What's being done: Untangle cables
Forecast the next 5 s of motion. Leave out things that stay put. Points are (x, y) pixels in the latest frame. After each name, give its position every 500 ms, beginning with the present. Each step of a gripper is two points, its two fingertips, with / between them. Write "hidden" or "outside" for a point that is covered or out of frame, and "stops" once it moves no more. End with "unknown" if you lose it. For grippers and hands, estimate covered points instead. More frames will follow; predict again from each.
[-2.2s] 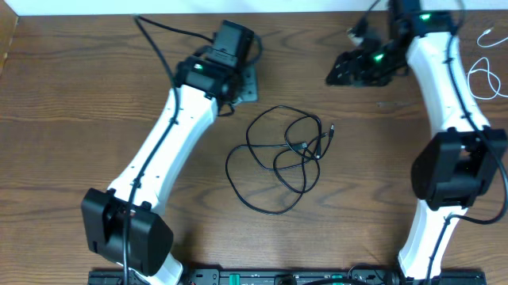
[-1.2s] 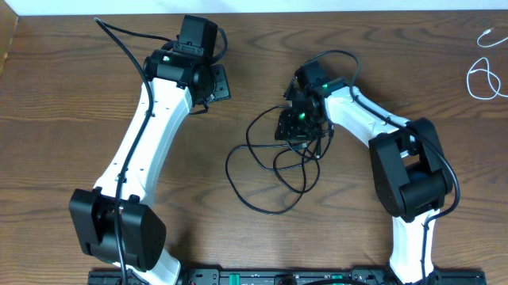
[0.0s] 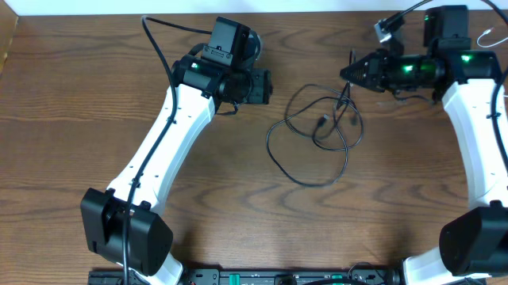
thick black cable: (314, 138) (310, 140) (311, 141) (312, 142) (294, 127) (272, 107) (250, 87) (237, 82) (229, 83) (243, 112) (257, 141)
thin black USB cable: (326, 108) (326, 107) (328, 108) (329, 108) (323, 100) (316, 90) (310, 81) (310, 85) (310, 91) (310, 100) (310, 109)
robot's left gripper: (253, 87)/(275, 88) (279, 93)/(302, 101) (293, 98)/(311, 105) (303, 106)/(308, 108) (287, 84)/(288, 84) (240, 44)/(242, 44) (211, 37)/(213, 37) (174, 28)/(176, 28) (163, 28)/(165, 28) (240, 53)/(241, 53) (280, 49)/(282, 49)
robot's right gripper: (342, 73)/(342, 73) (344, 69)/(344, 69) (344, 69)/(344, 69) (343, 70)/(343, 70) (358, 79)/(358, 79) (390, 87)/(390, 87) (407, 115)/(407, 115) (415, 128)/(415, 128) (433, 131)/(433, 131) (389, 115)/(405, 121) (380, 81)/(408, 81)

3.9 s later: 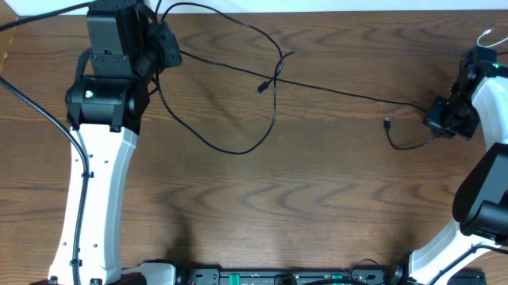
thick black cable: (226, 78) (240, 106) (254, 135) (266, 159) (270, 161) (267, 167) (265, 169) (263, 170) (264, 175) (292, 116) (389, 95)
thin black USB cable: (310, 89) (310, 98) (310, 107) (308, 114) (296, 116) (287, 123) (284, 123) (283, 123) (283, 122) (268, 113) (265, 115)
robot's left gripper: (158, 27)/(160, 27) (222, 48)/(223, 48) (277, 57)/(278, 58) (302, 12)/(304, 13) (227, 46)/(229, 45) (197, 62)/(199, 61) (197, 63)/(199, 62) (197, 63)/(199, 62) (196, 60)/(198, 59) (179, 53)/(181, 53) (180, 55)/(182, 54)
robot's right gripper: (436, 133)/(436, 133) (397, 119)/(407, 123) (381, 85)/(406, 88) (346, 88)/(373, 82) (294, 116)/(315, 110) (261, 132)/(285, 129) (246, 139)/(271, 139) (251, 135)/(265, 136) (260, 138)/(260, 138) (294, 86)/(294, 86) (431, 41)/(431, 41)

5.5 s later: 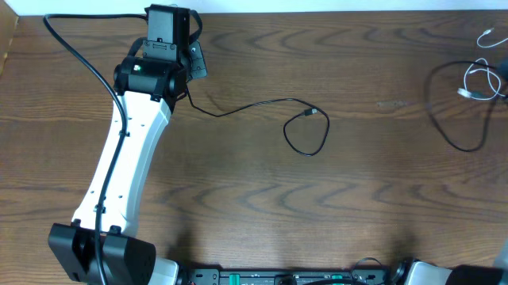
thick black cable: (464, 105) (500, 123) (500, 139) (493, 137) stops
thin black USB cable: (265, 115) (265, 115) (265, 115) (269, 117) (279, 121) (290, 126) (302, 128) (306, 129) stops
robot's left gripper: (181, 55)/(183, 54) (181, 53)/(183, 53) (181, 53)/(183, 52) (181, 53)/(183, 52) (233, 61)/(234, 61) (327, 112)/(328, 113) (357, 113)/(359, 113) (345, 113)/(371, 116) (287, 86)/(316, 86) (228, 89)/(255, 84) (227, 89)/(254, 85)
robot's right gripper: outside outside outside outside (499, 20)/outside (468, 23)/(494, 47) (467, 25)/(493, 49) (468, 38)/(494, 64) (394, 67)/(422, 77) (331, 101)/(353, 95) (327, 121)/(339, 121)

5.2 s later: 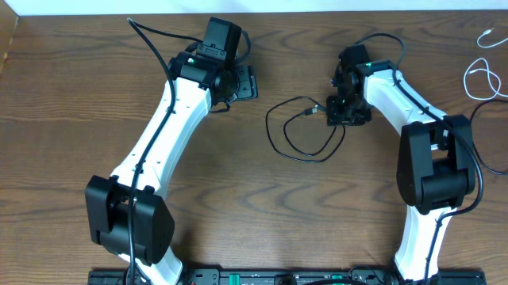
thin black USB cable: (306, 130) (306, 130) (303, 129) (301, 123) (311, 120) (311, 120) (311, 120) (311, 120) (311, 121) (316, 126) (338, 134)
robot's left gripper: (226, 90)/(254, 85) (226, 90)/(253, 86) (226, 90)/(253, 86) (226, 90)/(253, 86) (227, 89)/(254, 84) (222, 86)/(249, 81) (213, 85)/(240, 79) (199, 83)/(226, 76) stops
robot's right gripper: (329, 123)/(342, 123) (329, 127)/(344, 125) (341, 130)/(341, 130) (337, 101)/(337, 101) (414, 38)/(414, 38) (347, 66)/(367, 68) (307, 106)/(324, 94) (291, 161)/(302, 146) (298, 160)/(310, 145) (303, 155)/(303, 155) (311, 141)/(311, 141)

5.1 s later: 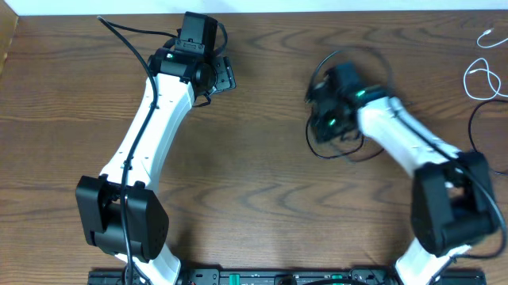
thin black USB cable: (343, 136) (349, 89) (452, 48) (505, 112) (506, 128) hidden (506, 144) (506, 144) hidden hidden hidden
robot's left gripper: (199, 83)/(227, 76) (195, 84)/(231, 75) (194, 84)/(232, 75) (194, 84)/(232, 75) (194, 84)/(232, 75) (194, 84)/(232, 75) (198, 86)/(236, 80) (184, 56)/(230, 51) stops
robot's right gripper: (316, 127)/(316, 127) (394, 39)/(394, 39) outside outside outside outside outside (425, 22)/(465, 22) (341, 96)/(378, 79) (349, 114)/(388, 99) (369, 104)/(419, 80)

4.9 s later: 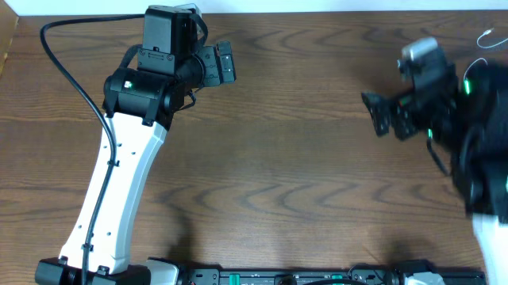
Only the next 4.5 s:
robot's left gripper: (186, 58)/(231, 53) (186, 58)/(231, 53) (186, 57)/(231, 53) (186, 57)/(231, 53) (186, 57)/(231, 53) (186, 57)/(231, 53) (184, 58)/(229, 54) (152, 74)/(197, 65) (116, 127)/(161, 117) (130, 159)/(173, 154)
robot's right gripper: (364, 96)/(412, 72) (379, 144)/(431, 127) (365, 163)/(410, 147) (358, 171)/(400, 153) stops

